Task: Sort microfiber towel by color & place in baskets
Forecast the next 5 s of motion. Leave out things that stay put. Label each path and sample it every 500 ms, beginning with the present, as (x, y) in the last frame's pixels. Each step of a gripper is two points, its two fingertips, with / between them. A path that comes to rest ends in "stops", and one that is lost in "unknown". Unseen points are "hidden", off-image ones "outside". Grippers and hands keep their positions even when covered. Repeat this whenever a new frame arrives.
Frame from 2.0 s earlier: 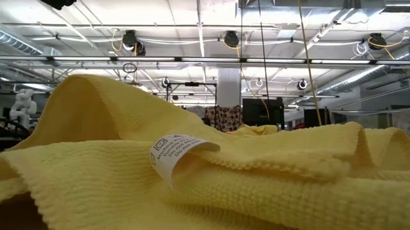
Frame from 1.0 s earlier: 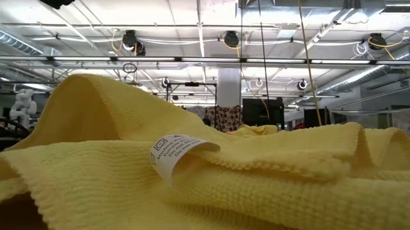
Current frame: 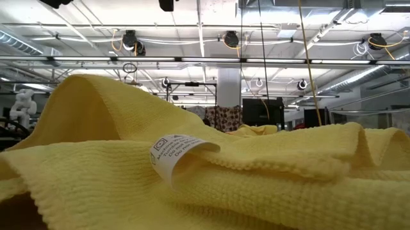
orange microfiber towel: hidden hidden (386, 74) (382, 102) (379, 114) (377, 122) stops
robot's left gripper: outside outside outside outside outside outside outside outside (228, 49)/(238, 37) (224, 72)/(234, 64) (228, 58)/(235, 43)
robot's right gripper: outside (357, 15)/(357, 16) (392, 73)/(392, 73) (394, 105)/(394, 105) (394, 119)/(395, 118) (385, 86)/(387, 85) (372, 62)/(375, 62) (337, 42)/(334, 41) (290, 33)/(292, 27) (252, 63)/(254, 59) (230, 105)/(232, 102)

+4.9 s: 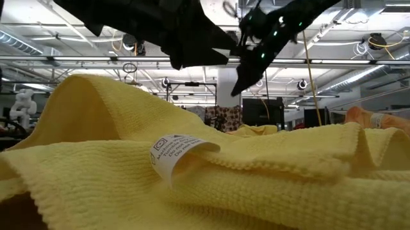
orange microfiber towel: hidden hidden hidden (232, 96) (256, 72) (258, 49) (269, 41) (267, 38) (256, 41) (262, 43) (255, 42)
robot's left gripper: (228, 60)/(235, 47) (227, 52)/(233, 35) (224, 57)/(232, 43) (221, 60)/(230, 48) outside outside (227, 14)/outside outside (238, 2)/outside (239, 5)/outside (234, 20)/outside
robot's right gripper: (232, 94)/(234, 92) (234, 137)/(236, 133) (239, 141)/(239, 141) (236, 87)/(236, 87) (257, 8)/(257, 8) outside outside outside outside outside outside

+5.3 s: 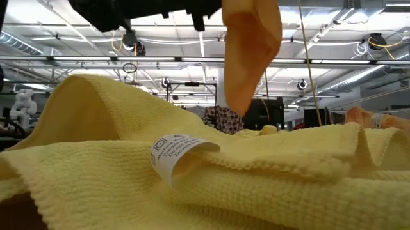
orange microfiber towel: (251, 41) (256, 37) (249, 34) (260, 32) (259, 33) (271, 29) (283, 26) (283, 29) (284, 28) (290, 33) (286, 34)
robot's left gripper: outside outside outside outside outside outside outside outside (265, 8)/outside (263, 6)/(264, 6) (259, 3)/(259, 3)
robot's right gripper: outside outside outside outside outside outside outside outside outside outside outside/(294, 15)

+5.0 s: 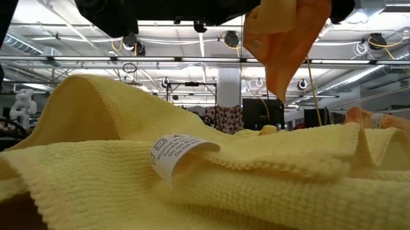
orange microfiber towel: (286, 34) (274, 28) (318, 35) (362, 42) (387, 71) (395, 97) (396, 109) (393, 119) (393, 122) stops
robot's left gripper: (259, 3)/(259, 3) outside (257, 1)/outside (256, 16)/(265, 2) (255, 25)/(264, 13) (255, 26)/(264, 13) (255, 26)/(264, 14) (255, 27)/(264, 14) (255, 27)/(264, 15) (253, 37)/(261, 27) (250, 46)/(259, 34)
robot's right gripper: outside/(294, 15) outside/(272, 17) (272, 7)/(272, 9) (337, 5)/(337, 6) (386, 52)/(386, 53) outside outside outside outside (370, 46)/(370, 46) (290, 87)/(290, 87)

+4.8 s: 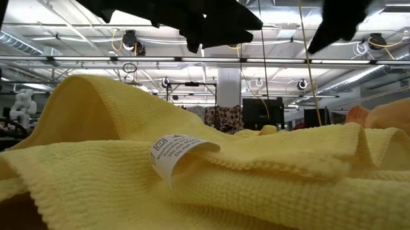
yellow microfiber towel: (256, 135) (256, 135) (247, 137) (246, 129) (250, 100) (261, 40) (261, 26) (259, 18) (251, 20) (252, 22) (253, 24)
robot's left gripper: (253, 37)/(261, 26) (241, 65)/(249, 55) (240, 63)/(249, 52) (240, 63)/(248, 53) (232, 78)/(237, 73) (224, 77)/(232, 78) (207, 99)/(214, 103) outside outside outside (253, 11)/(258, 18)
robot's right gripper: (309, 53)/(309, 53) (275, 122)/(275, 122) (260, 159)/(263, 154) (253, 154)/(253, 154) (252, 82)/(252, 82) (271, 25)/(271, 26) outside (261, 14)/(261, 14) (256, 22)/(256, 23) (261, 12)/(260, 13) (255, 23)/(254, 23)

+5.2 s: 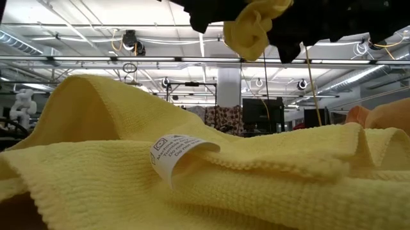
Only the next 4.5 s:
yellow microfiber towel: (253, 24) (220, 11) (114, 5) (18, 6) hidden hidden hidden hidden hidden hidden
robot's left gripper: (255, 15)/(255, 16) outside outside outside outside outside outside outside outside outside
robot's right gripper: (255, 26)/(252, 32) (260, 48)/(256, 60) (261, 51)/(256, 61) (261, 53)/(256, 60) (262, 55)/(256, 61) (262, 55)/(256, 61) (262, 55)/(256, 61) (262, 55)/(256, 61) (264, 60)/(257, 65) (265, 57)/(258, 66)

